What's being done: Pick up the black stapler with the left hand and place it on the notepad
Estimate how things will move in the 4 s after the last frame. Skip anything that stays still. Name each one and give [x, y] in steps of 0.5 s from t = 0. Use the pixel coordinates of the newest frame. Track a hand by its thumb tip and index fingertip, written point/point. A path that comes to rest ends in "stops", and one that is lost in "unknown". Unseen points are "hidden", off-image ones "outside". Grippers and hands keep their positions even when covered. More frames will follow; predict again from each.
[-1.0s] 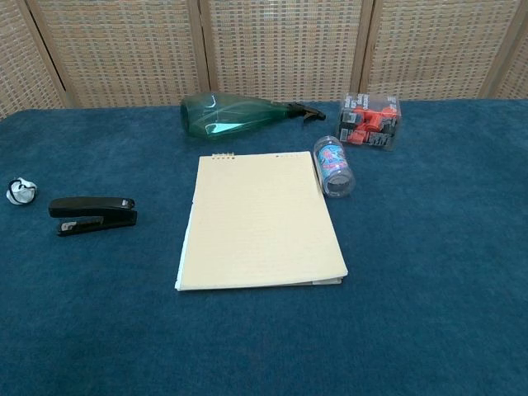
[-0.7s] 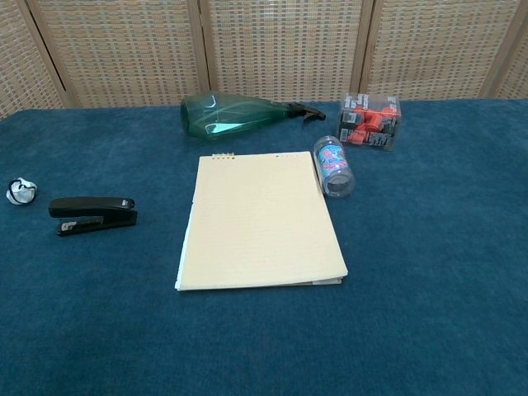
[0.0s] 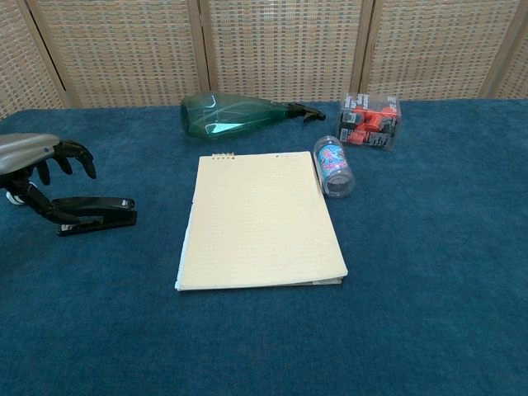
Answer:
black stapler: [92, 215] [92, 215] [92, 215] [92, 215] [92, 216] [96, 204] [137, 172] [211, 176] [243, 202]
left robot hand: [78, 221]/[93, 177] [99, 237]/[112, 196] [100, 229]/[109, 199] [102, 230]/[108, 199] [104, 230]/[106, 201] [106, 216]/[107, 188] [143, 186]/[147, 155] [214, 191]/[222, 161] [244, 221]/[263, 186]

